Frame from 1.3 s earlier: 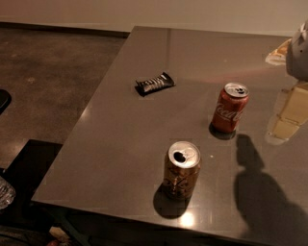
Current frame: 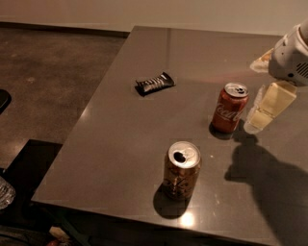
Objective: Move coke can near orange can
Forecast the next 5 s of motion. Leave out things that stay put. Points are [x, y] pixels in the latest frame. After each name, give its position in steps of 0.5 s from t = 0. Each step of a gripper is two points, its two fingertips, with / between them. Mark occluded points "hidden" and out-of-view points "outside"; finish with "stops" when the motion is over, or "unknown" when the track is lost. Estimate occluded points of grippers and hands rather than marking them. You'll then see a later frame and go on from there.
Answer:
red coke can: [230, 108] [230, 108] [230, 108] [229, 109] [229, 110] [230, 114] [232, 123] [236, 135] [237, 148] [235, 157] [233, 161]
robot gripper: [252, 67]/[248, 129] [246, 70]/[242, 129] [241, 74]/[235, 129] [231, 84]/[227, 118] [228, 88]/[225, 115] [228, 91]/[227, 118] [229, 99]/[231, 128] [231, 110]/[237, 143] [230, 122]/[238, 158] [227, 130]/[237, 169] [224, 134]/[236, 174]

